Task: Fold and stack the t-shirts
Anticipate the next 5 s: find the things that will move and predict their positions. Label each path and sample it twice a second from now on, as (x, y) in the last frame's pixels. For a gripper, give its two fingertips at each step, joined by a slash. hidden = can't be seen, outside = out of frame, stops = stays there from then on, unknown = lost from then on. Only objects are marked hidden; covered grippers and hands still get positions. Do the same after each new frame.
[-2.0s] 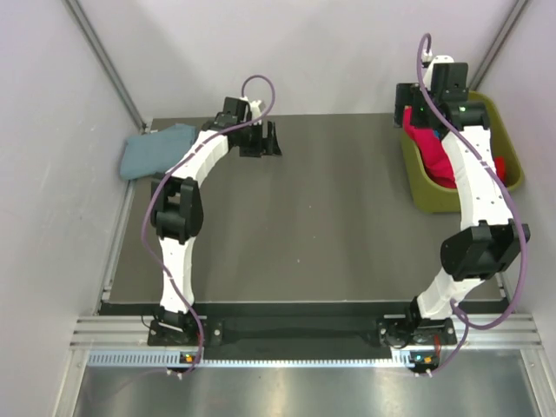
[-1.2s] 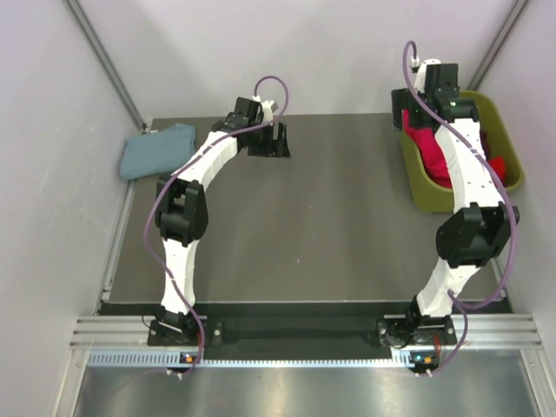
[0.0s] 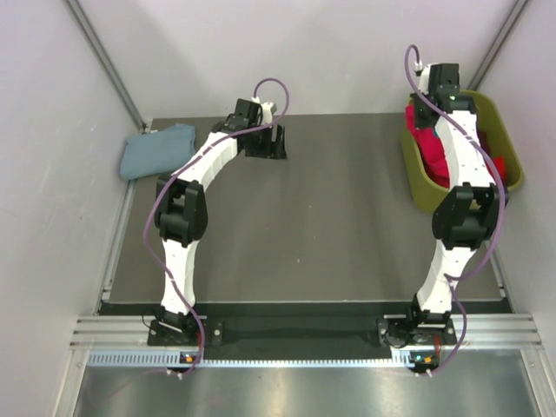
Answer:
crimson t-shirt: (437, 149) (423, 126) (380, 123) (317, 150) (276, 193) (277, 199) stops
robot's left gripper: (266, 156)/(286, 158) (214, 132)/(237, 130) (178, 126)/(206, 122) (165, 144)/(192, 136) (169, 144)/(194, 136) (210, 192)/(228, 193) (208, 221)/(222, 232) (215, 233)/(226, 246) (225, 238)/(234, 250) (231, 239)/(234, 242) (228, 231)/(228, 231)
robot's right gripper: (422, 124)/(422, 124) (413, 72)/(413, 72) (358, 61)/(358, 61) (279, 90)/(279, 90) (311, 143)/(318, 142) (326, 140)/(343, 139) stops

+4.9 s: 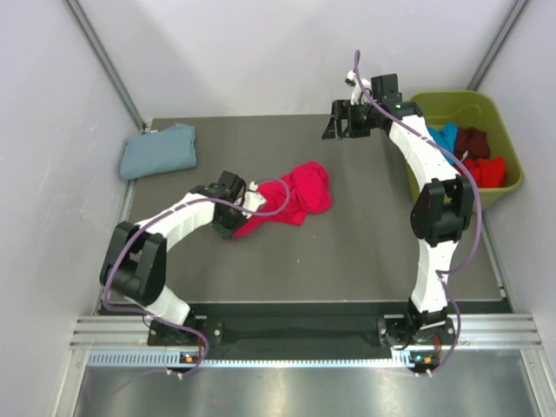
crimson t-shirt: (277, 200) (276, 198) (276, 197) (278, 192) (298, 158) (296, 161) (289, 206) stops
robot's left gripper: (230, 238)/(230, 238) (223, 211)/(223, 211) (225, 215)/(225, 215) (220, 202)/(220, 202) (209, 157)/(209, 157) (179, 117)/(179, 117) (228, 143)/(228, 143) (228, 159)/(228, 159) stops
robot's right gripper: (324, 138)/(342, 136) (321, 137)/(340, 134) (309, 162)/(327, 159) (312, 159)/(312, 159) (346, 105)/(346, 105) (365, 135)/(365, 135) (338, 136)/(353, 131) (296, 203)/(305, 195) (320, 219)/(328, 210) (325, 220)/(331, 213) (334, 213)/(334, 213)

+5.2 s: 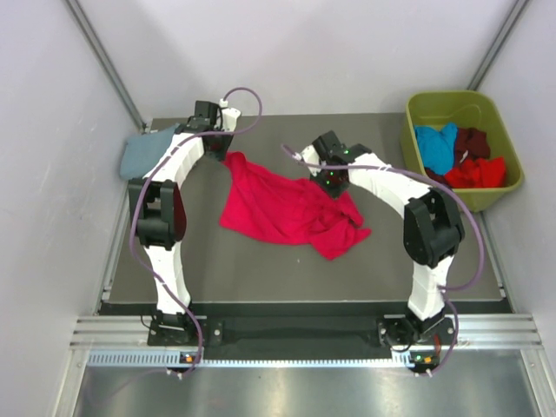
crimson t-shirt: (288, 208) (294, 205) (295, 207) (295, 207) (295, 207) (295, 207) (295, 207) (295, 206) (300, 200) (304, 180) (316, 165)
robot's left gripper: (224, 158)/(224, 158) (224, 158)/(224, 158) (225, 159)/(225, 159) (223, 158)/(223, 158) (223, 159)/(223, 159) (223, 161)/(223, 161) (223, 161)/(223, 161) (224, 161)/(224, 161) (224, 156)/(224, 156) (211, 106)/(211, 106) (161, 107)/(161, 107)
robot's right gripper: (335, 196)/(335, 196) (365, 164)/(366, 162) (334, 150)/(345, 141) (309, 186)/(316, 179) (309, 182)/(316, 174) (312, 182)/(318, 177) (316, 179)/(318, 178) (322, 173)/(322, 173) (345, 125)/(345, 125) (372, 98)/(372, 98) (463, 109)/(463, 109)

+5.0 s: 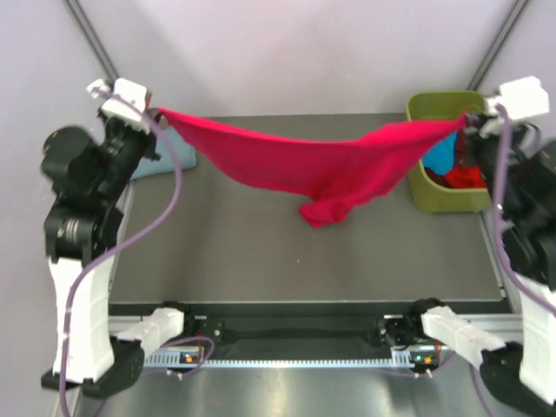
crimson t-shirt: (317, 164) (317, 195) (305, 205) (293, 207) (289, 196) (286, 191) (285, 192) (284, 192) (284, 198) (283, 207) (283, 208)
robot's left gripper: (158, 109)/(158, 109) (134, 122)/(134, 122) (186, 125)/(186, 125) (211, 143)/(211, 143) (202, 127)/(202, 127) (192, 131)/(192, 131) (193, 138)/(193, 138) (194, 135)/(194, 135) (192, 137)/(192, 137) (193, 162)/(193, 162) (192, 165)/(192, 165)
robot's right gripper: (471, 112)/(471, 112) outside (450, 91)/(450, 91) (391, 107)/(391, 107) (374, 99)/(374, 99) (363, 95)/(363, 95) (364, 107)/(364, 107) (368, 105)/(368, 105) (369, 120)/(369, 120) (369, 144)/(369, 144) (369, 156)/(369, 156)

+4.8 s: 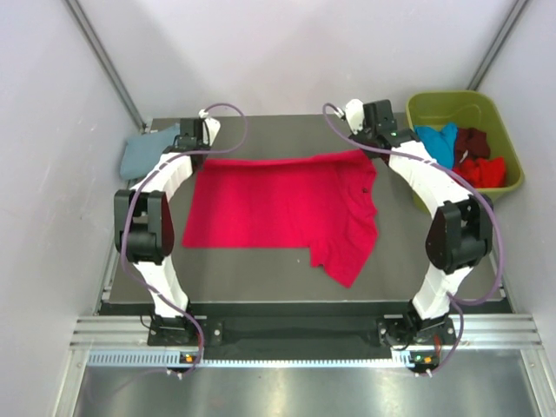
robot's left gripper: (191, 162)/(191, 162) (195, 175)/(195, 175) (189, 180)/(201, 184) (199, 147)/(212, 150) (222, 167)/(233, 169) (227, 178)/(237, 179) stops
robot's right gripper: (372, 148)/(372, 148) (364, 160)/(364, 160) (355, 172)/(364, 163) (349, 155)/(361, 147) (343, 170)/(353, 164) (329, 182)/(338, 176) (328, 183)/(328, 182) (321, 190)/(324, 188) (318, 186)/(327, 179) (326, 180)/(335, 173) (319, 182)/(327, 177)

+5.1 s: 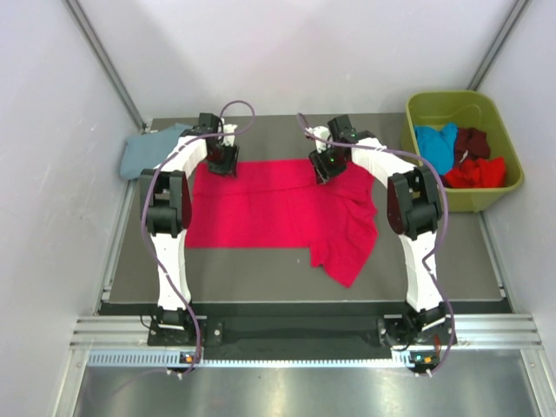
crimson t-shirt: (283, 209) (283, 209) (283, 209) (283, 209) (283, 209) (283, 209) (285, 209) (289, 204) (288, 203) (286, 202) (288, 198)
robot's left gripper: (226, 176)/(236, 178) (226, 176)/(236, 178) (226, 177)/(235, 179) (226, 179)/(236, 181) (228, 177)/(237, 178) (227, 177)/(237, 178) (225, 170)/(235, 172) (223, 159)/(236, 163) (197, 166)/(212, 168) (202, 167)/(202, 167) (207, 160)/(207, 160)
robot's right gripper: (319, 183)/(327, 178) (317, 182)/(325, 178) (317, 180)/(326, 176) (315, 186)/(323, 182) (306, 199)/(314, 195) (324, 187)/(333, 182) (341, 176)/(354, 173) (342, 165)/(356, 163) (342, 164)/(356, 162) (343, 164)/(358, 162) (349, 161)/(364, 159)

